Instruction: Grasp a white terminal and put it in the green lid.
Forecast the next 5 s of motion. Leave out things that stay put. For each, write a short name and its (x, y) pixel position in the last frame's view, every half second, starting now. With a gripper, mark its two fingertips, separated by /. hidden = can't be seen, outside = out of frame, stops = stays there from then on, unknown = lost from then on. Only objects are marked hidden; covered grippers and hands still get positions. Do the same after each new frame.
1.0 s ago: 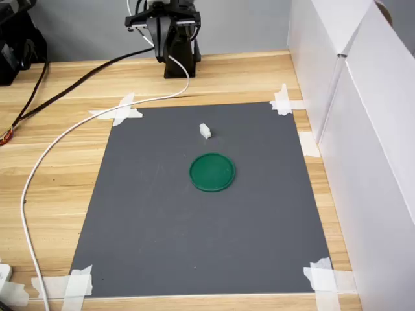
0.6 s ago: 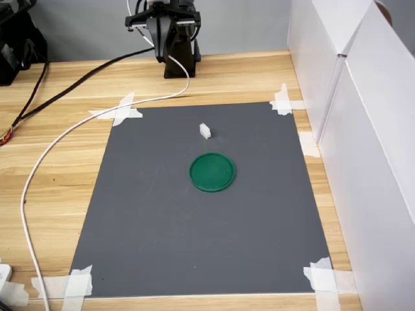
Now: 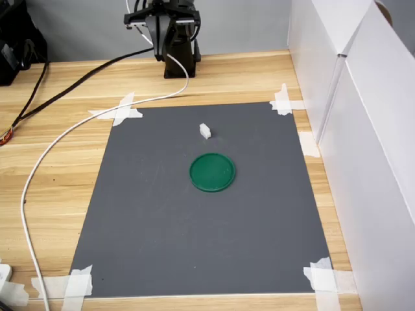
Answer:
gripper: (162, 64)/(162, 64) (153, 53)/(153, 53) (180, 67)/(180, 67) (202, 82)/(202, 82) (204, 82)/(191, 94) (213, 76)/(192, 97) (216, 91)/(193, 113) (216, 101)/(193, 123) (214, 109)/(193, 130) (215, 114)/(195, 135) (215, 117)/(196, 137)

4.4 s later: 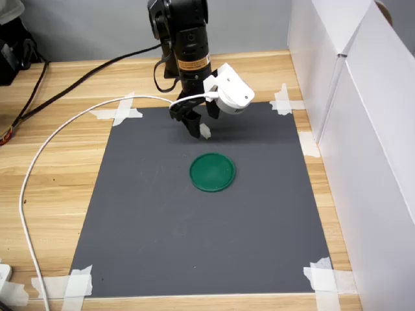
white terminal: (205, 131) (205, 131) (206, 130) (205, 127) (211, 130) (211, 153) (209, 163) stops
gripper: (215, 114)/(195, 135) (215, 116)/(195, 138) (211, 122)/(200, 134) (206, 125)/(203, 128) (210, 123)/(207, 126) (209, 150)/(206, 153) (212, 155)/(206, 163) (222, 152)/(204, 170) (206, 109)/(203, 110) (190, 22)/(190, 22) (154, 46)/(154, 46)

